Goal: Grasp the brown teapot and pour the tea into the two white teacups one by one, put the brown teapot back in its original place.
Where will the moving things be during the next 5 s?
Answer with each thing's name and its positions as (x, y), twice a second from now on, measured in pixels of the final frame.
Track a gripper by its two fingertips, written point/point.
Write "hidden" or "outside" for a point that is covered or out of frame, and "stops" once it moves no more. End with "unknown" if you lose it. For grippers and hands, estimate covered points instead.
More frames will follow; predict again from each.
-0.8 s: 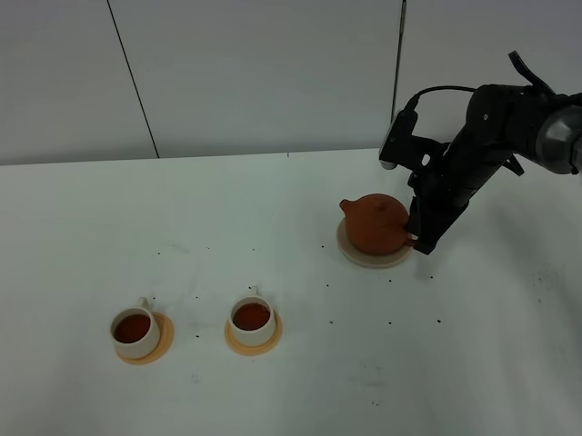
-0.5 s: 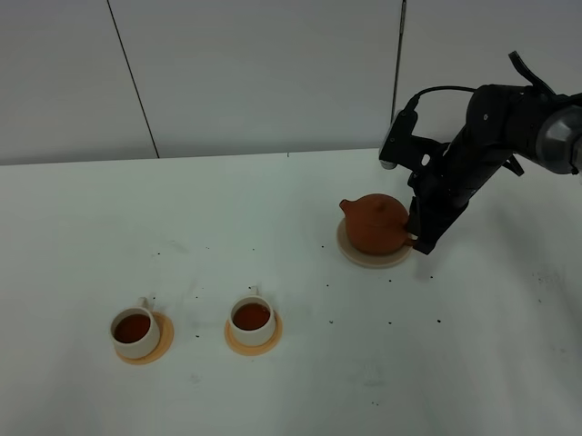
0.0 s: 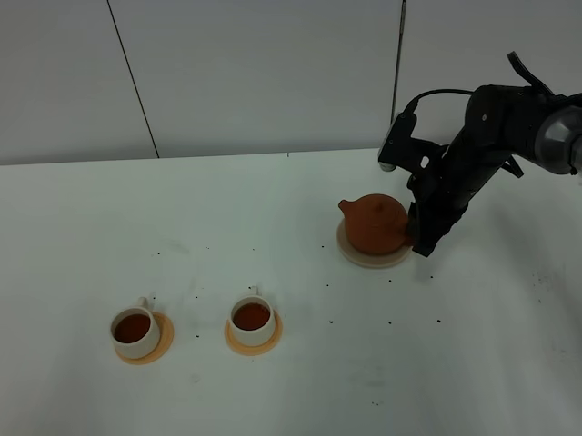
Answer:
black robot gripper: (421, 253)/(411, 234) (424, 243)/(409, 231) (458, 190)/(444, 169) (497, 132)/(485, 93) outside outside outside outside outside outside outside

